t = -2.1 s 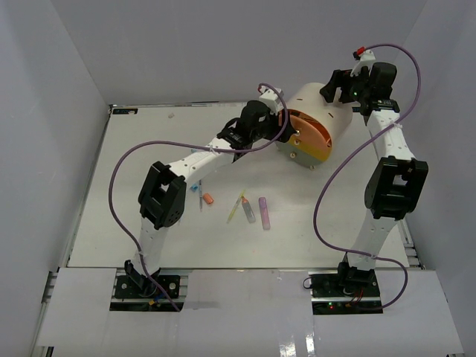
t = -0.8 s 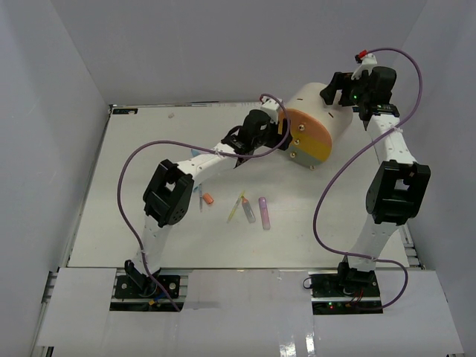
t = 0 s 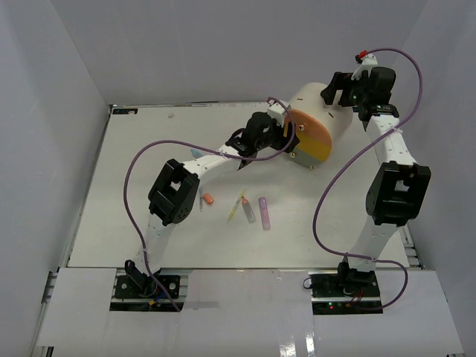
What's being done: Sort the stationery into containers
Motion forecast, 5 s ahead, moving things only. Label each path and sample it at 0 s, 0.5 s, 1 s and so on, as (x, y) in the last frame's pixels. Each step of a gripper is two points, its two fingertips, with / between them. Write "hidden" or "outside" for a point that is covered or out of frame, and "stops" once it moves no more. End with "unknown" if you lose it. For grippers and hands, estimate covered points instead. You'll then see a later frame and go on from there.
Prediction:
yellow drawer: (304, 141) (305, 140) (305, 139) (303, 140) (300, 143) (297, 144) (295, 145) stops
robot's left gripper: (283, 133)/(299, 141) (290, 137)/(302, 143) (296, 138)/(301, 141) (295, 139)/(299, 142) (287, 145)/(292, 148) (284, 148)/(288, 151) (282, 150)/(286, 153) (272, 148)/(287, 157) (252, 140)/(272, 151) (226, 146)/(247, 150) (233, 152)/(252, 156)
robot's right gripper: (323, 93)/(343, 92) (324, 92)/(344, 92) (326, 93)/(347, 93) (327, 93)/(349, 93) (327, 93)/(349, 93) (328, 94)/(349, 94) (328, 94)/(349, 94) (330, 95)/(352, 94) (334, 96)/(356, 94) (336, 114)/(361, 112) (332, 122)/(357, 119)

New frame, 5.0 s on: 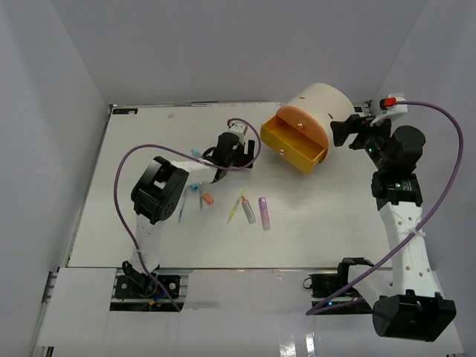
robot's left gripper: (233, 153)/(252, 157) (238, 147)/(256, 150) (241, 147)/(258, 151) (242, 148)/(256, 151) (243, 148)/(253, 151) (243, 150)/(251, 152) (229, 168)/(237, 170) (221, 177)/(229, 179) (218, 187)/(225, 190) (217, 186)/(230, 194) (205, 173)/(226, 176)
robot's right gripper: (333, 122)/(358, 119) (331, 124)/(356, 121) (332, 125)/(357, 123) (332, 125)/(358, 123) (332, 127)/(357, 124) (333, 126)/(358, 124) (329, 128)/(354, 124) (310, 138)/(334, 131) (294, 150)/(317, 139) (294, 153)/(316, 143) (294, 154)/(317, 143)

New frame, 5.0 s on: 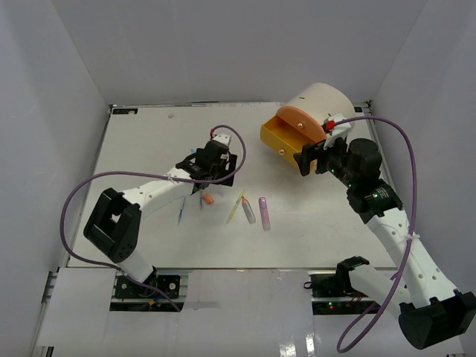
thin purple pen: (201, 194) (201, 194) (201, 194) (201, 194) (203, 191) (209, 166) (221, 151) (224, 161) stops
robot's left gripper: (207, 172)/(228, 177) (188, 191)/(202, 188) (195, 192)/(203, 190) (198, 190)/(205, 188) (202, 185)/(204, 185) (207, 167)/(209, 167) (222, 145)/(223, 146) (227, 158)/(228, 159) stops
robot's right gripper: (294, 154)/(317, 143) (293, 156)/(316, 145) (293, 157)/(316, 147) (293, 158)/(316, 147) (293, 157)/(316, 147) (290, 159)/(313, 147) (257, 159)/(275, 143) (228, 160)/(243, 146) (225, 153)/(234, 144) (223, 155)/(229, 149) (223, 153)/(224, 152)

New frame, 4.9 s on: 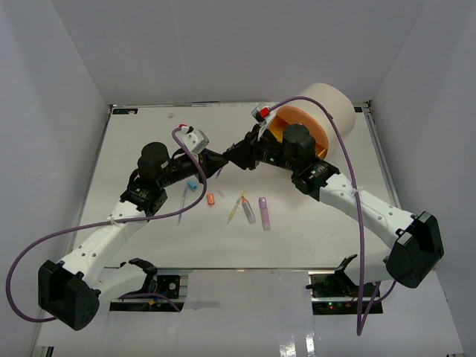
thin purple pen: (225, 162) (225, 161) (225, 160) (225, 160) (223, 156) hidden hidden hidden hidden hidden (191, 138)
robot's left gripper: (227, 158)/(228, 160) (225, 155)/(231, 164) (229, 160)/(233, 166) (233, 165)/(233, 167) (231, 163)/(232, 164) (212, 157)/(214, 158) (169, 168)/(172, 167) (163, 165)/(165, 164) (163, 164)/(166, 164) (168, 163)/(171, 163) (198, 148)/(200, 149)
robot's right gripper: (222, 154)/(225, 151) (222, 154)/(223, 152) (223, 152)/(224, 151) (222, 153)/(223, 151) (223, 166)/(234, 150) (236, 164)/(252, 146) (219, 184)/(233, 169) (213, 193)/(219, 186) (217, 195)/(222, 190) (220, 191)/(220, 191) (238, 134)/(239, 133)

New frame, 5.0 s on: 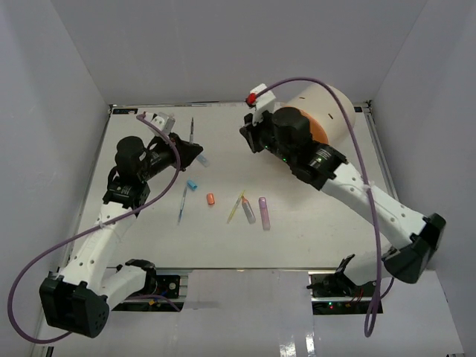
thin purple pen: (191, 138) (216, 146) (218, 155) (219, 158) stops
small translucent pen cap: hidden (243, 116) (224, 129) (225, 128) (224, 130) (224, 133) (223, 136) (224, 137) (224, 139) (225, 142) (226, 144)
robot's left gripper: (201, 146)/(202, 147) (226, 154)/(227, 156) (228, 163)/(229, 165) (229, 166)/(230, 168) (230, 166)/(231, 168) (230, 167)/(231, 169) (230, 167)/(230, 169) (231, 163)/(232, 165) (232, 158)/(233, 160) (231, 162)/(232, 163) (231, 165)/(232, 167)
robot's right gripper: (241, 130)/(242, 129) (240, 118)/(241, 118) (223, 129)/(224, 128) (224, 128)/(224, 127) (223, 131)/(224, 130) (223, 131)/(224, 131) (223, 135)/(223, 135) (223, 136)/(223, 135) (218, 145)/(226, 133) (228, 150)/(245, 131) (220, 136)/(237, 120)

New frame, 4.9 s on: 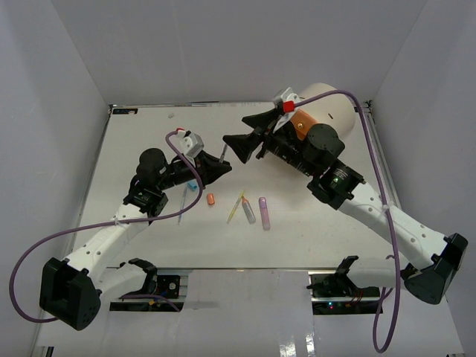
thin purple pen: (222, 159) (222, 159) (221, 159) (221, 158) (222, 151) (223, 146) (224, 144) (225, 141) (227, 150) (228, 163) (234, 165)
robot's left gripper: (231, 165)/(232, 167) (231, 165)/(232, 167) (231, 166)/(232, 168) (229, 163)/(230, 165) (230, 156)/(231, 158) (231, 149)/(232, 151) (231, 147)/(233, 149) (232, 144)/(234, 145) (234, 155)/(235, 157) (237, 169)/(238, 171) (234, 165)/(238, 172)
robot's right gripper: (223, 136)/(241, 119) (219, 139)/(228, 131) (220, 139)/(222, 138) (219, 139)/(220, 138) (220, 133)/(222, 132) (221, 127)/(223, 126) (221, 126)/(223, 125) (222, 124)/(223, 123) (225, 133)/(227, 132) (225, 143)/(227, 142) (227, 153)/(229, 152)

